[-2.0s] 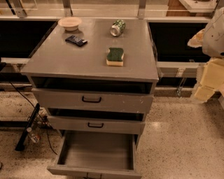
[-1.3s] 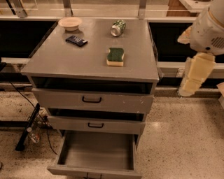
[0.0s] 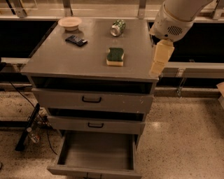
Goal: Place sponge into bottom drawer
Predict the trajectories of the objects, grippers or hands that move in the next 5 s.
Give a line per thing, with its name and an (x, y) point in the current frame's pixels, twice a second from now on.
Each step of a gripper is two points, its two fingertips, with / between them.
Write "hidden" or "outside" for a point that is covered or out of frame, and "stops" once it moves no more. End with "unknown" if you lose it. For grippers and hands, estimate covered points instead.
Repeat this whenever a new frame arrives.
robot gripper with yellow fingers: (153, 75)/(155, 56) (141, 69)/(142, 51) (127, 63)/(129, 45) (124, 61)/(126, 44) (115, 55)/(116, 39) (115, 55)/(116, 39) (115, 56)/(116, 40) (114, 59)/(115, 41) (113, 61)/(114, 43) (115, 65)/(116, 46) (115, 66)/(117, 48)

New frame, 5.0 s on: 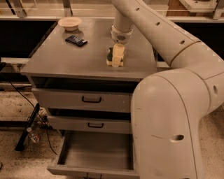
green and yellow sponge: (115, 57) (115, 57) (115, 58) (115, 58) (115, 59) (115, 59) (115, 59) (125, 49) (133, 53) (141, 63) (146, 67)
robot gripper with yellow fingers: (115, 66)/(117, 48) (114, 69)/(116, 49) (114, 69)/(115, 51) (114, 69)/(115, 52) (114, 68)/(115, 53) (114, 68)/(115, 53) (114, 68)/(115, 53) (121, 59)/(125, 43) (128, 62)/(134, 47) (134, 73)/(142, 57) (138, 77)/(147, 61)

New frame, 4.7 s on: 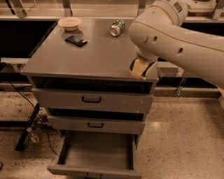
green and yellow sponge: (143, 66) (147, 67) (151, 68) (152, 71) (149, 77) (146, 85) (144, 89) (142, 93) (137, 103) (133, 119) (130, 124)
robot gripper with yellow fingers: (136, 76)/(145, 60) (139, 78)/(149, 62) (143, 79)/(153, 63) (144, 83)/(154, 65) (142, 92)/(150, 71) (139, 101)/(146, 79) (139, 106)/(144, 83) (137, 109)/(141, 86) (133, 119)/(136, 97) (130, 134)/(131, 112) (128, 138)/(128, 116)

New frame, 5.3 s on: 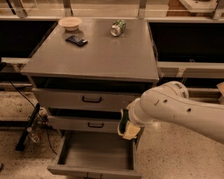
green and yellow sponge: (129, 124) (126, 124) (125, 127) (123, 131) (122, 138) (121, 136) (121, 136) (120, 138) (119, 141) (119, 144) (119, 144)
robot gripper with yellow fingers: (126, 138)/(127, 117) (123, 137)/(124, 117) (122, 139)/(124, 120) (121, 144)/(122, 125) (119, 149)/(121, 131) (119, 147)/(120, 130) (118, 146)/(120, 130) (118, 148)/(120, 132) (117, 150)/(118, 135) (117, 153)/(118, 138) (117, 153)/(118, 138)

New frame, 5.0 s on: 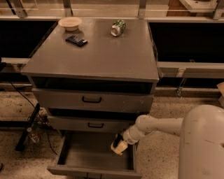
green and yellow sponge: (119, 144) (120, 149) (121, 153) (122, 155) (121, 155) (120, 153) (118, 153) (116, 152) (114, 153) (114, 154) (114, 156)
robot gripper with yellow fingers: (117, 153)/(118, 138) (118, 156)/(120, 143) (118, 161)/(121, 148) (119, 163)/(121, 150) (118, 162)/(120, 149) (117, 161)/(120, 148) (115, 160)/(118, 148) (113, 159)/(115, 147) (111, 160)/(114, 149) (111, 161)/(113, 150) (110, 162)/(113, 151)

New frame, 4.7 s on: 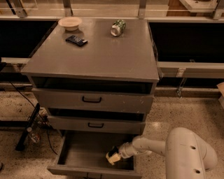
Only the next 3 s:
robot gripper with yellow fingers: (110, 162)/(113, 151) (110, 163)/(113, 151) (110, 163)/(113, 152) (109, 164)/(113, 152) (109, 164)/(113, 152) (109, 164)/(113, 151) (107, 166)/(112, 149)

